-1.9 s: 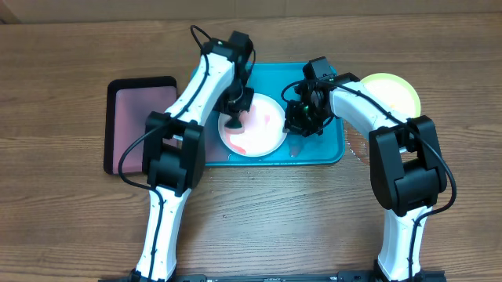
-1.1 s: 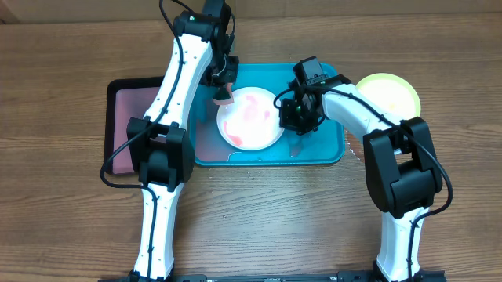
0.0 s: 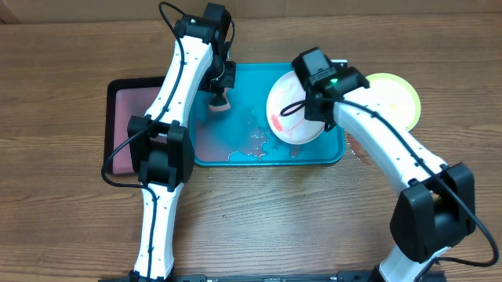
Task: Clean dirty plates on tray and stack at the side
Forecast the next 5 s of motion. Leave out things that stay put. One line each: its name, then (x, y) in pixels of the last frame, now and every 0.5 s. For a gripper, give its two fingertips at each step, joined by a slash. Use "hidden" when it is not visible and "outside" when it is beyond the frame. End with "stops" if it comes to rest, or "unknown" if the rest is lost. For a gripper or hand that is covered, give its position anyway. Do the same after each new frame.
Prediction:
white plate: (296, 107) (296, 90) (293, 91) (290, 93) (302, 96) (345, 96) (389, 96) (386, 104) stops
green and pink sponge: (220, 98) (220, 98) (220, 98) (220, 98) (220, 98) (220, 98) (219, 99) (204, 94) (166, 96) (151, 117) (154, 125)
robot's left gripper: (220, 91)/(220, 91) (220, 91)/(220, 91) (220, 91)/(220, 91) (220, 91)/(220, 91) (220, 91)/(220, 91) (220, 91)/(220, 91) (220, 91)/(220, 91) (206, 80)/(206, 80) (159, 89)/(159, 89) (144, 113)/(144, 113) (130, 119)/(155, 111)
robot's right gripper: (340, 111)/(340, 111) (330, 99)/(330, 99) (325, 91)/(325, 91) (326, 92)/(326, 92) (323, 119)/(323, 119) (406, 107)/(406, 107) (425, 120)/(430, 125) (409, 101)/(428, 115) (350, 86)/(379, 96) (343, 90)/(373, 99) (343, 90)/(373, 100)

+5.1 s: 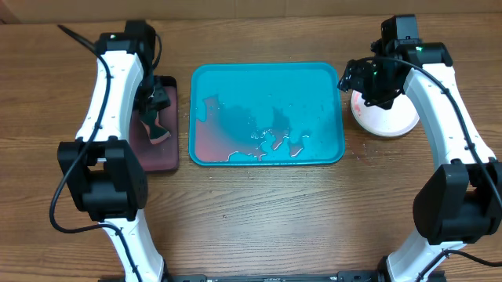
robot's left gripper: (132, 117)/(158, 110) (148, 77)/(194, 69) (150, 77)/(196, 70) (150, 77)/(196, 71) (150, 77)/(196, 71) (150, 77)/(196, 71) (150, 77)/(196, 71) (145, 76)/(192, 70) (43, 103)/(109, 85) (107, 133)/(159, 133) (132, 156)/(179, 160)
robot's right gripper: (344, 91)/(373, 100) (354, 78)/(402, 86) (371, 110)/(428, 116) (367, 93)/(424, 90) (362, 148)/(410, 144) (355, 159)/(399, 155) stops

